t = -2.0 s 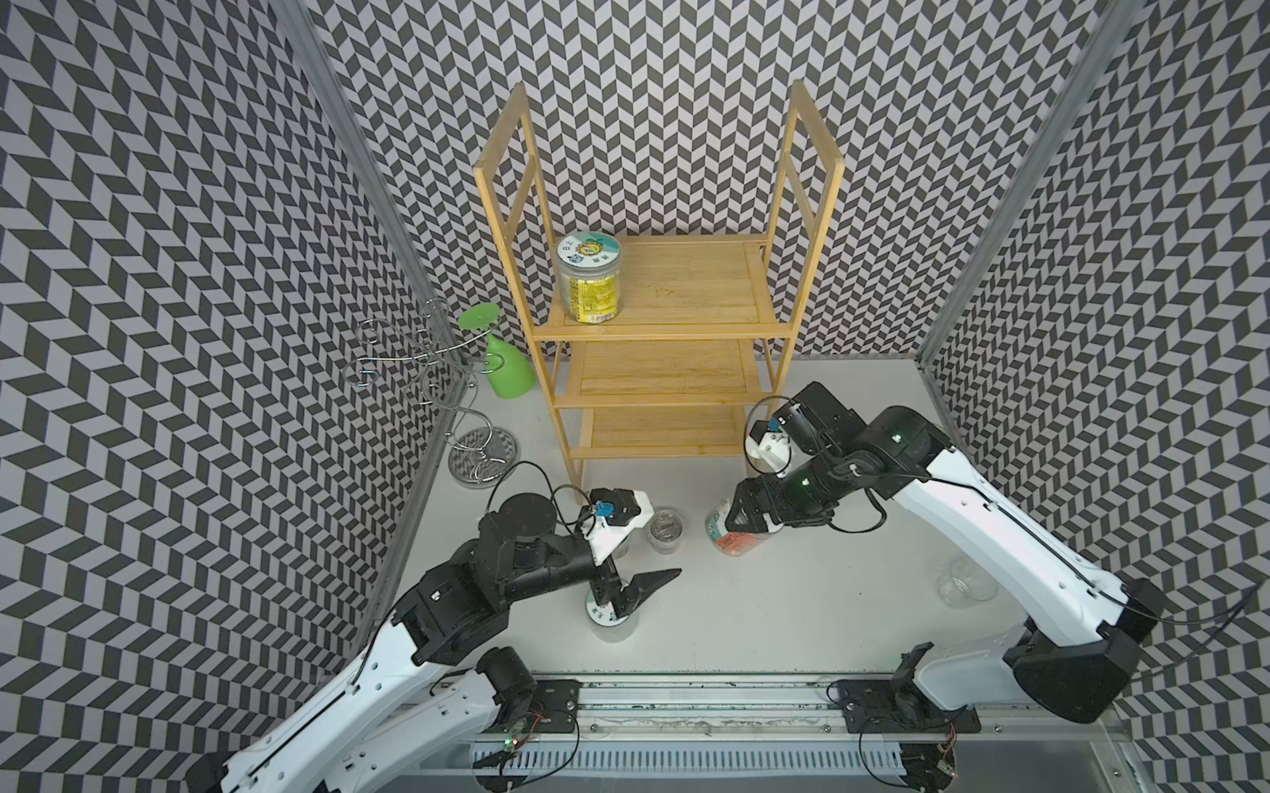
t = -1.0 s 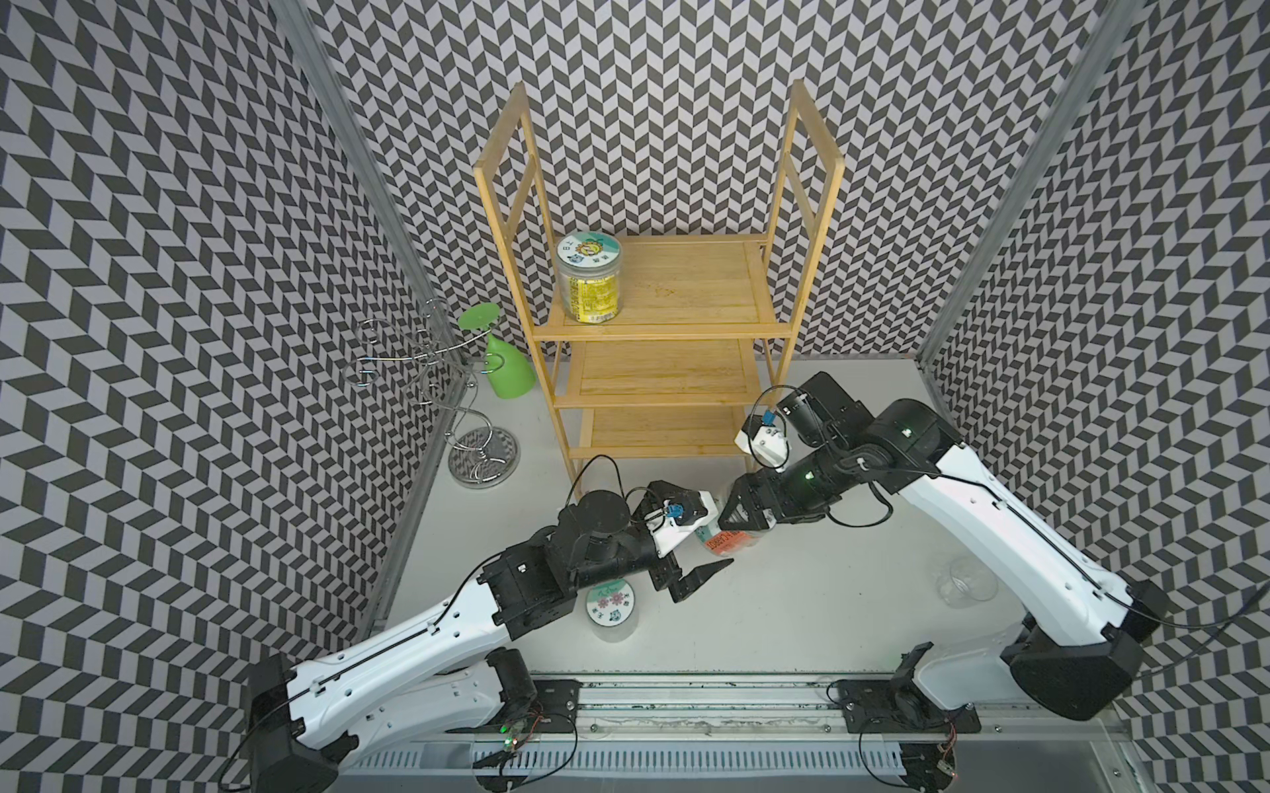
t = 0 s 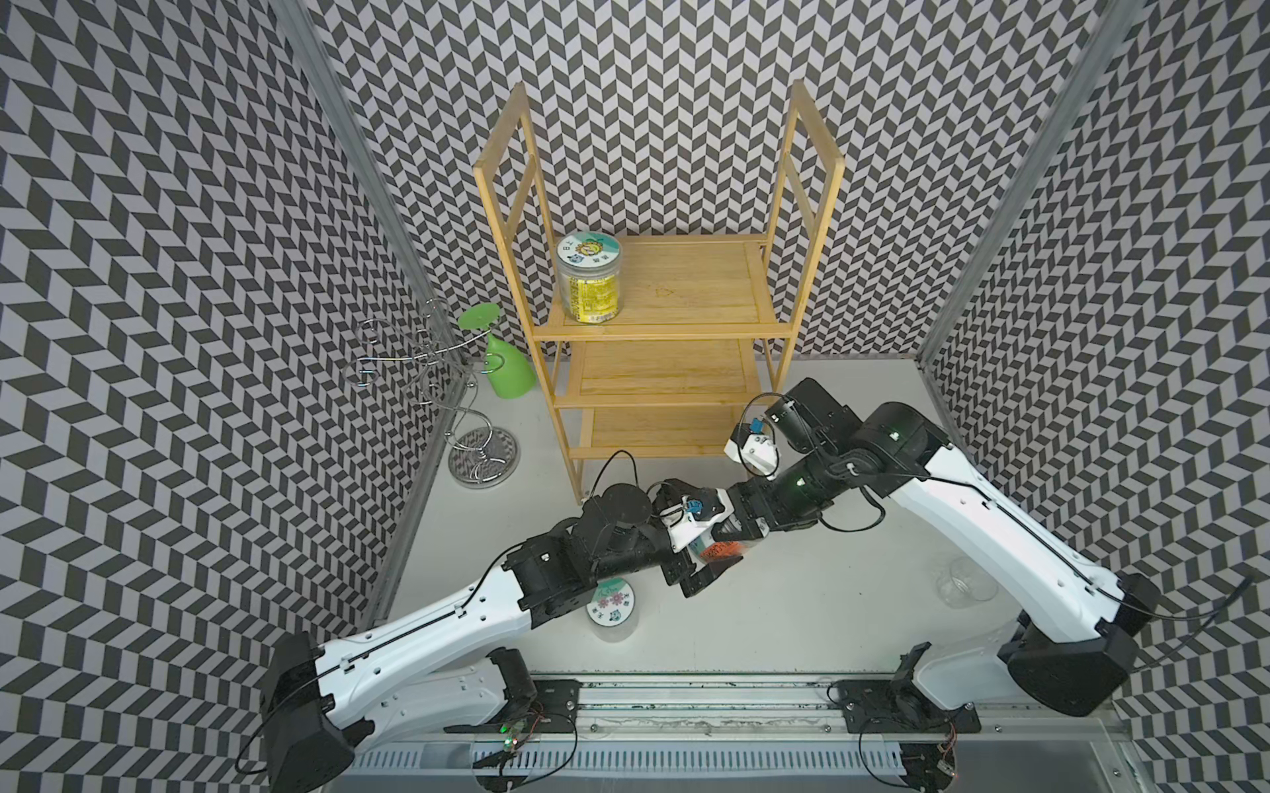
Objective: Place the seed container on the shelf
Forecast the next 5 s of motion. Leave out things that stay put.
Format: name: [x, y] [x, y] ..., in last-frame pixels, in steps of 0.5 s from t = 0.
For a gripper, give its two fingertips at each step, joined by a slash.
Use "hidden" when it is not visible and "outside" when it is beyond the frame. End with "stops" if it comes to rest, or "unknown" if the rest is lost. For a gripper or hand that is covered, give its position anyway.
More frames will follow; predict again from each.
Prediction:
seed container with orange and white label: [720, 535] [718, 535] [713, 538] [709, 539] [705, 539] [700, 539] [700, 542] [690, 538] [679, 482] [695, 404] [708, 347]
robot's left gripper: [713, 496]/[741, 559] [716, 500]/[740, 556] [715, 498]/[741, 562] [712, 496]/[737, 562] [712, 503]/[733, 559] [707, 503]/[728, 559] [700, 513]/[720, 568] [685, 509]/[708, 563] [668, 456]/[702, 507] [677, 373]/[725, 419] [690, 312]/[749, 348]
robot's right gripper: [714, 537]/[752, 530] [714, 537]/[752, 529] [712, 539]/[749, 531] [701, 542]/[735, 534] [701, 542]/[735, 534] [698, 541]/[737, 532] [695, 520]/[733, 513] [711, 494]/[750, 492] [747, 474]/[796, 474] [768, 506]/[821, 503] [778, 515]/[831, 512]

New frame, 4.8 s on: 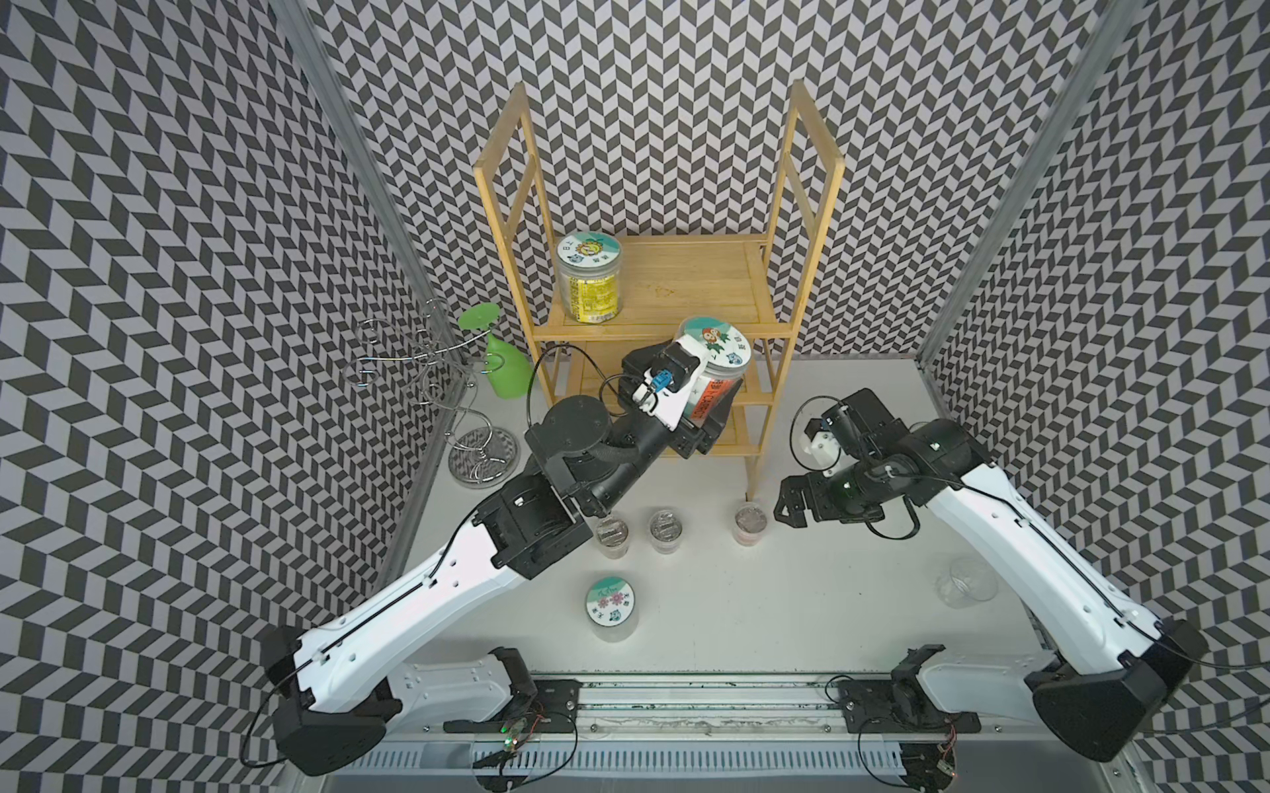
seed container with orange and white label: [708, 369] [707, 322] [707, 275] [689, 259] [682, 258] [680, 258] [678, 262] [673, 272] stops
robot's left gripper: [685, 340]/[739, 381] [686, 276]/[752, 306] [675, 257]/[740, 271] [652, 238]/[716, 246] [652, 244]/[712, 251] [650, 246]/[709, 252] [645, 246]/[709, 253] [646, 246]/[709, 252] [645, 247]/[708, 254] [642, 250]/[707, 257] [640, 255]/[712, 263]

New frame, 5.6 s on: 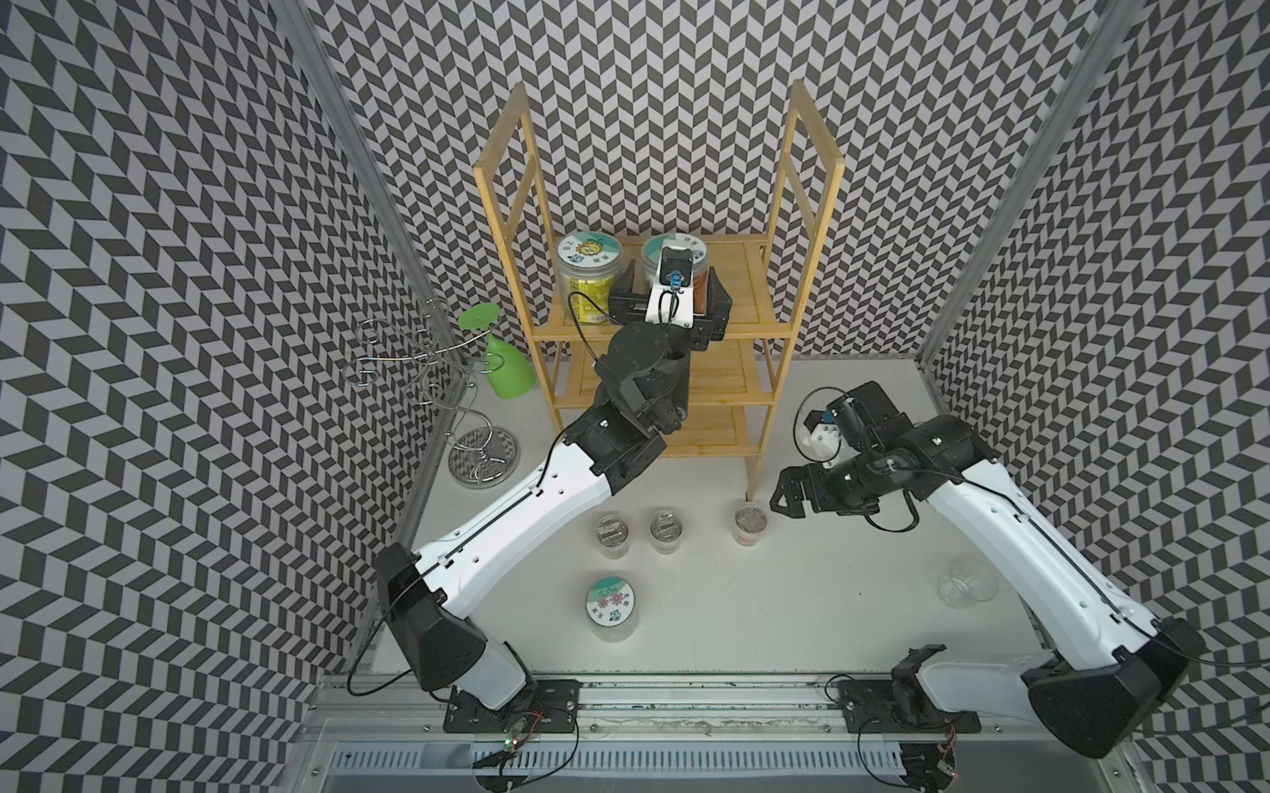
robot's left gripper: [636, 262]/[710, 270] [631, 269]/[706, 276] [620, 286]/[698, 294] [553, 334]/[630, 337] [521, 390]/[589, 390] [532, 432]/[594, 433] [578, 508]/[635, 513] [576, 573]/[636, 573] [579, 592]/[638, 594] [582, 596]/[640, 598] [579, 604]/[636, 607]
robot's right gripper: [772, 506]/[823, 505] [772, 506]/[823, 505] [772, 506]/[822, 505] [772, 506]/[822, 504] [766, 532]/[810, 519] [742, 598]/[777, 559] [730, 629]/[763, 583] stops

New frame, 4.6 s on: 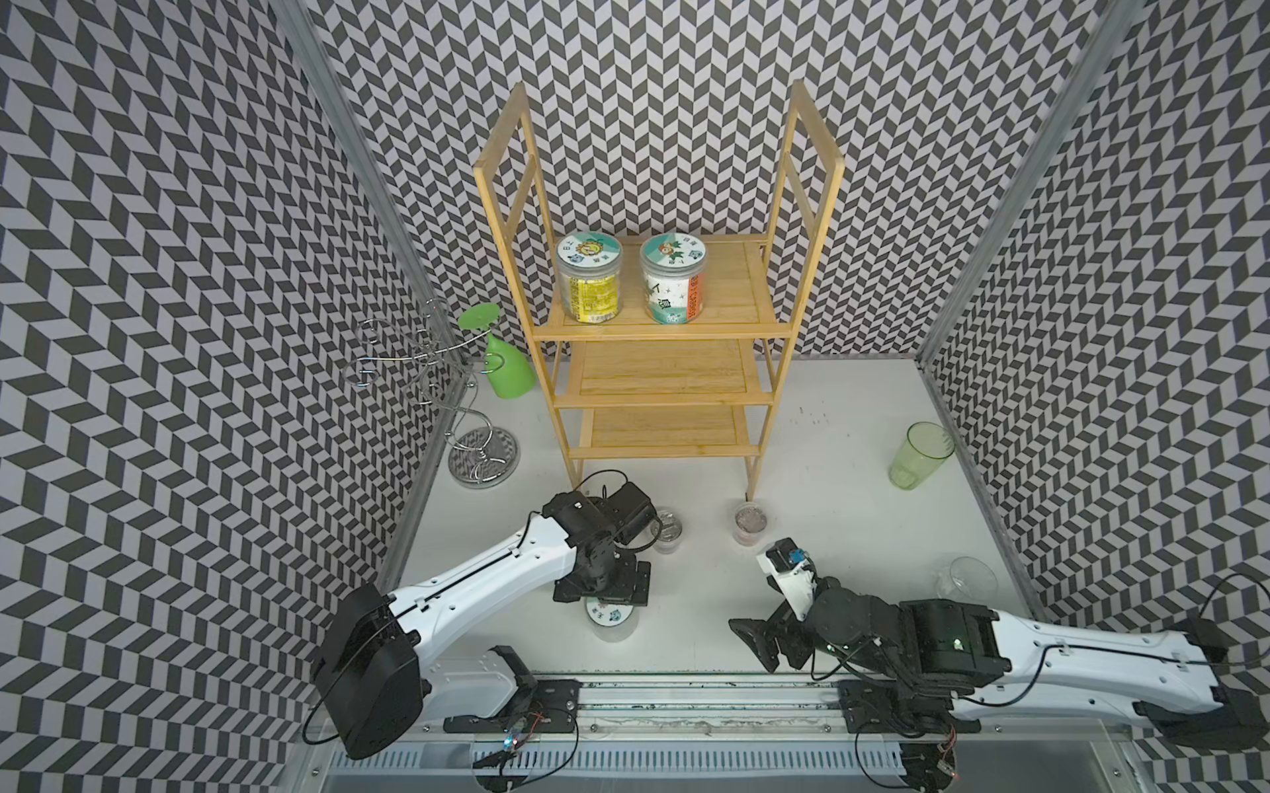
seed container with pink flower lid: [611, 609] [607, 609] [608, 608] [621, 596] [664, 561] stops
robot's left gripper: [582, 597]/[639, 600] [579, 604]/[636, 608] [585, 606]/[635, 614] [595, 585]/[645, 596] [640, 549]/[690, 557] stops
robot's right gripper: [731, 626]/[768, 584] [731, 625]/[768, 584] [731, 625]/[768, 584] [730, 626]/[767, 584] [714, 632]/[747, 577] [705, 629]/[734, 566] [686, 621]/[718, 559] [676, 601]/[710, 544] [661, 598]/[695, 541] [654, 590]/[689, 536] [657, 580]/[693, 528]

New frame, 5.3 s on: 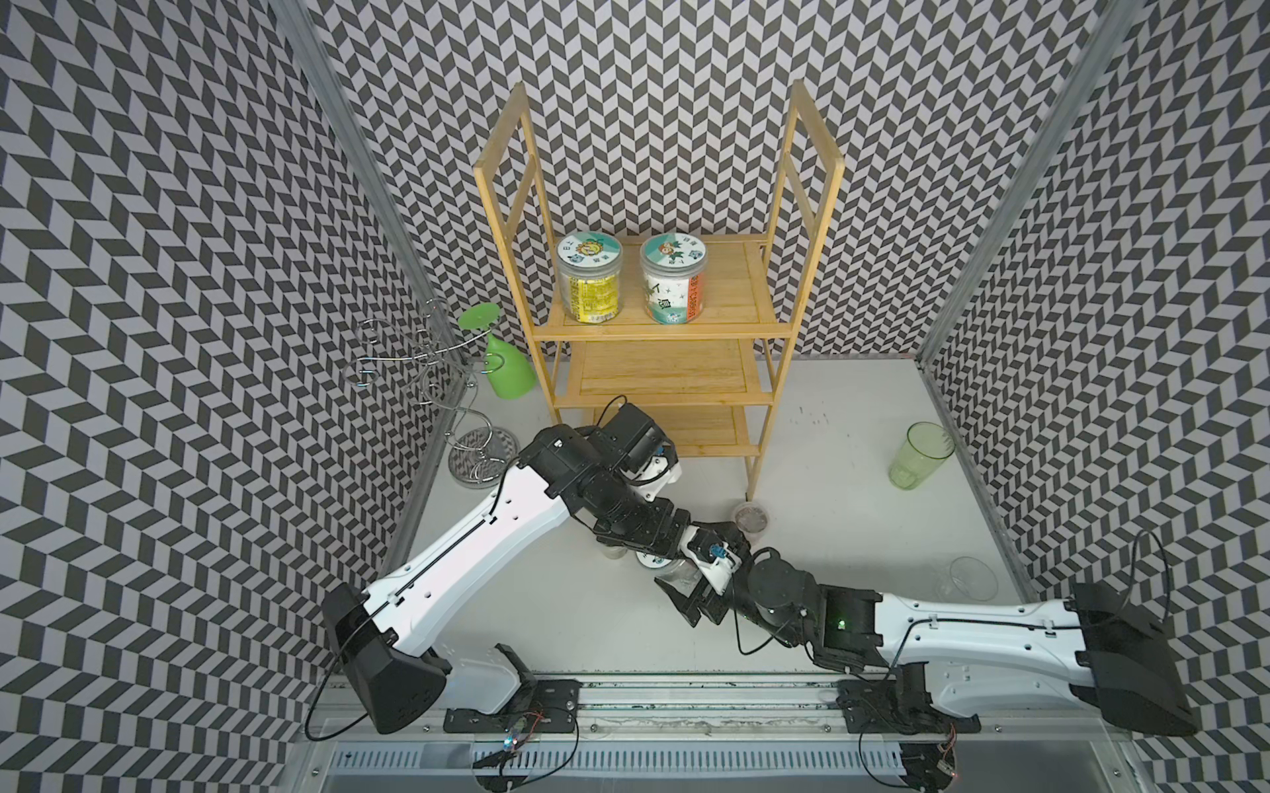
seed container with pink flower lid: [671, 561] [676, 559] [680, 556] [684, 553] [694, 546] [706, 520] [709, 450] [703, 397] [717, 346] [744, 300] [742, 287]
robot's left gripper: [647, 547]/[693, 557] [652, 543]/[698, 553] [652, 537]/[701, 549] [651, 528]/[702, 541] [628, 499]/[679, 511] [583, 483]/[639, 492] [561, 481]/[619, 481] stops
robot's right gripper: [657, 579]/[693, 526] [658, 569]/[692, 523] [660, 564]/[692, 521] [665, 562]/[696, 521] [676, 567]/[707, 528] [687, 545]/[720, 506] [681, 468]/[727, 437] [670, 413]/[727, 390] [675, 359]/[739, 344] [712, 301]/[774, 295] [707, 294]/[765, 286]

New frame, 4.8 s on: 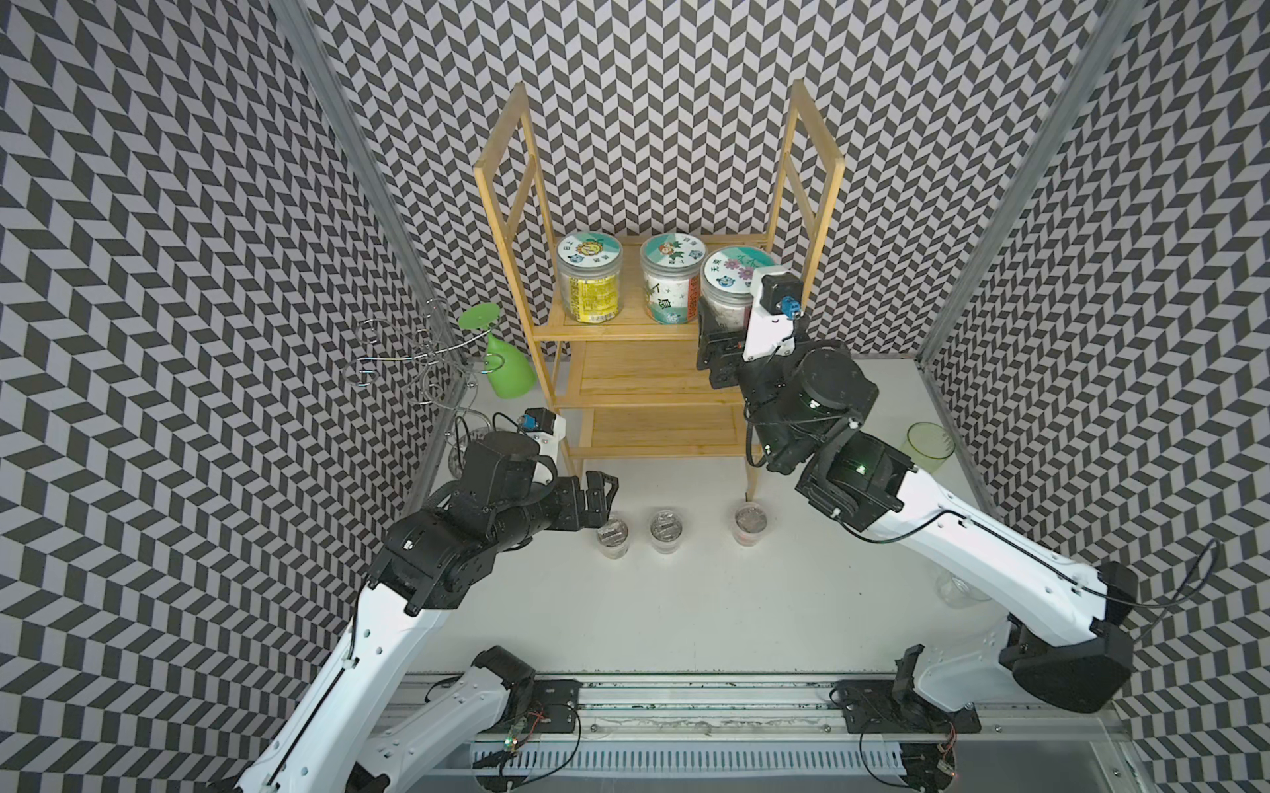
seed container with pink flower lid: [738, 295] [748, 276] [745, 271] [742, 269] stops
robot's right gripper: [702, 302]/[761, 293] [715, 281]/[773, 275] [713, 276]/[769, 272] [716, 261]/[771, 259] [709, 268]/[765, 266] [705, 268]/[766, 266] [703, 268]/[770, 266] [702, 268]/[771, 266] [705, 266]/[777, 266] stops

